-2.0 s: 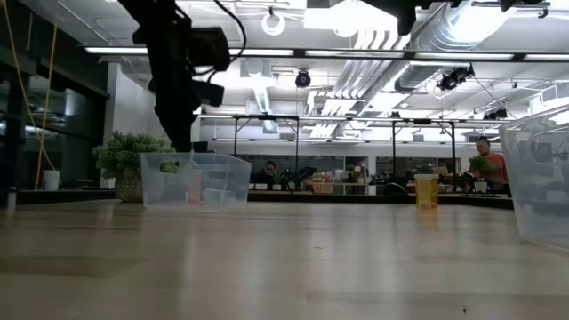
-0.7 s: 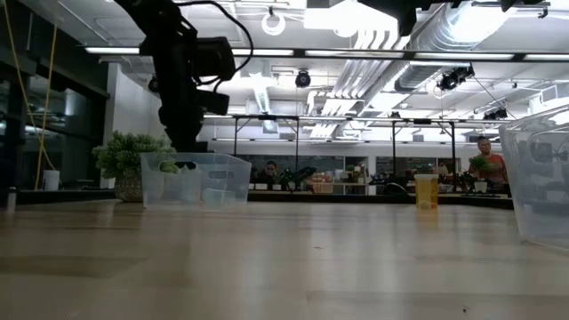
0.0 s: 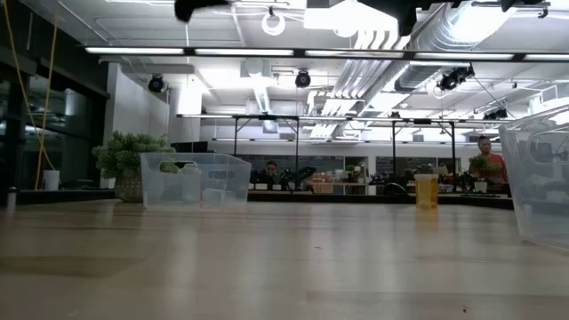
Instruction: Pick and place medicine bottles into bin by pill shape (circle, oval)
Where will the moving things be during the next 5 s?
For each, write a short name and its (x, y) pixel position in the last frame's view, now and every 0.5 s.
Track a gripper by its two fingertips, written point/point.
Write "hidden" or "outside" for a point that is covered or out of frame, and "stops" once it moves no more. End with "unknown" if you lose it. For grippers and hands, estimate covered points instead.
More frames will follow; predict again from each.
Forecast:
robot's left gripper: (232, 3)/outside outside outside outside outside (101, 19)/outside outside outside outside outside (18, 63)/outside
robot's right gripper: outside outside outside outside outside outside/(357, 2) outside/(358, 8) stops

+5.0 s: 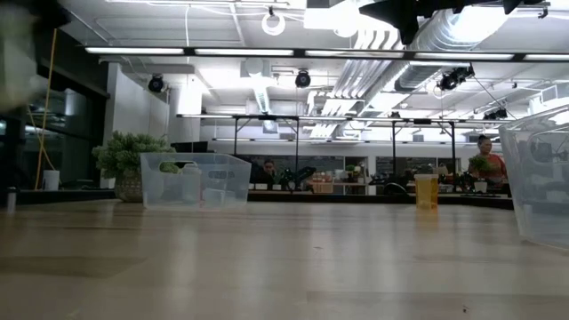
wide pale yellow medicine bottle: (12, 60) (265, 0) (284, 12) (284, 8) (280, 11) (259, 47) (218, 121) (195, 184) stops
robot's left gripper: (18, 63)/outside outside (271, 19)/(274, 5) (271, 13)/outside (270, 13)/outside (244, 37)/(247, 31) (199, 119)/(199, 117) (201, 168)/(199, 169) (201, 170)/(199, 172) (202, 170)/(199, 172) (217, 138)/(216, 138)
robot's right gripper: outside/(358, 12) outside/(358, 11) outside/(357, 1) outside/(340, 5) outside/(340, 4) outside/(340, 5) outside/(341, 12) stops

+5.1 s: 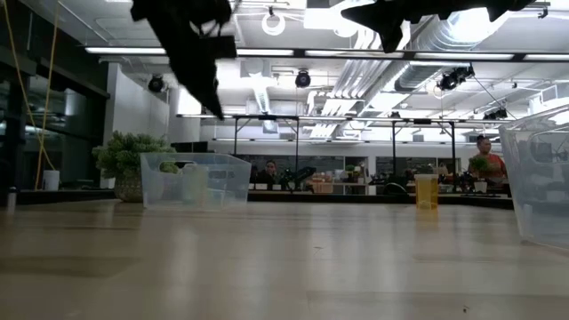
slim pale yellow medicine bottle: (425, 191) (425, 191) (425, 191) (425, 191) (425, 191) (425, 191) (425, 191) (425, 191) (425, 191) (425, 191) (401, 153)
robot's left gripper: (222, 120)/(221, 119) outside (235, 14)/outside (235, 14)/outside (235, 14)/outside (235, 14)/outside (235, 15)/outside (235, 15)/outside (235, 15)/outside (235, 15)/outside outside
robot's right gripper: outside/(340, 15) outside/(340, 18) outside/(340, 18) outside/(340, 18) outside/(340, 18) (394, 93)/(409, 97) (424, 163)/(443, 164) (414, 169)/(433, 172) (414, 179)/(433, 181) (418, 180)/(429, 181) (404, 156)/(414, 159)

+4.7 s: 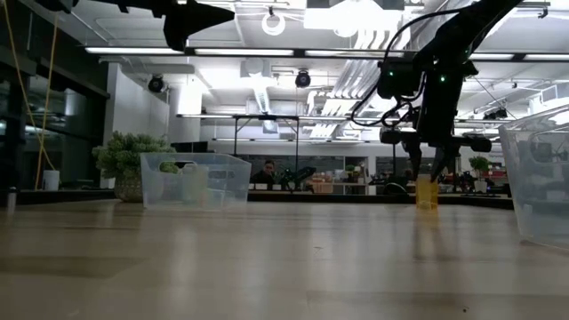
slim pale yellow medicine bottle: (424, 190) (385, 129) (360, 66) (323, 63) (279, 100) (234, 137) (231, 157) (230, 166) (223, 178) (218, 186) (218, 186)
robot's left gripper: (235, 14)/outside outside (222, 18)/outside outside outside outside outside outside outside outside outside
robot's right gripper: (416, 180)/(428, 181) (382, 115)/(390, 121) (355, 24)/(357, 38) (345, 14)/(347, 27) (260, 32)/(265, 41) (231, 118)/(238, 122) (227, 147)/(234, 150) (227, 146)/(234, 150) (225, 143)/(237, 149) (302, 105)/(310, 111) (352, 23)/(354, 41)

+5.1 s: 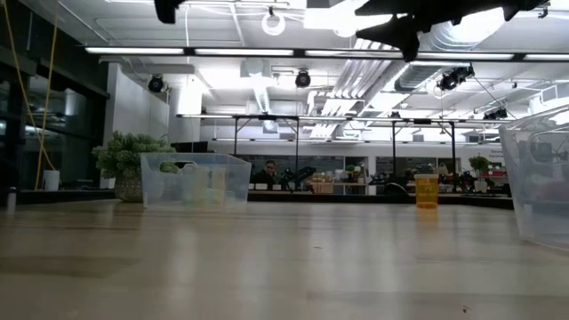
robot's left gripper: outside outside outside outside outside outside outside outside outside outside (204, 8)/(203, 0)
robot's right gripper: (354, 16)/(355, 35) (353, 13)/(354, 33) (354, 15)/(355, 34) (354, 17)/(355, 35) (355, 22)/(356, 39) (356, 30)/(358, 46) (356, 30)/(358, 47) (356, 31)/(358, 47) (358, 36)/(360, 52) (358, 36)/(360, 52) (361, 27)/(359, 46)

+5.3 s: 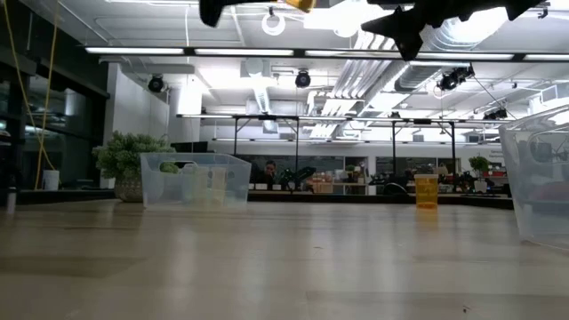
small amber medicine bottle: (296, 0) (293, 5) (276, 25) (212, 98) (175, 158) (176, 173) (177, 185) stops
robot's left gripper: outside (282, 10)/outside (269, 25)/(273, 16) (179, 102)/(176, 102) (179, 150)/(174, 150) (178, 172)/(173, 173) (182, 171)/(176, 173) (197, 140)/(191, 140) (243, 19)/outside (237, 19)/outside (237, 18)/outside
robot's right gripper: (366, 4)/(360, 28) outside/(362, 22) outside/(362, 22) (363, 10)/(361, 31) (362, 13)/(361, 33) stops

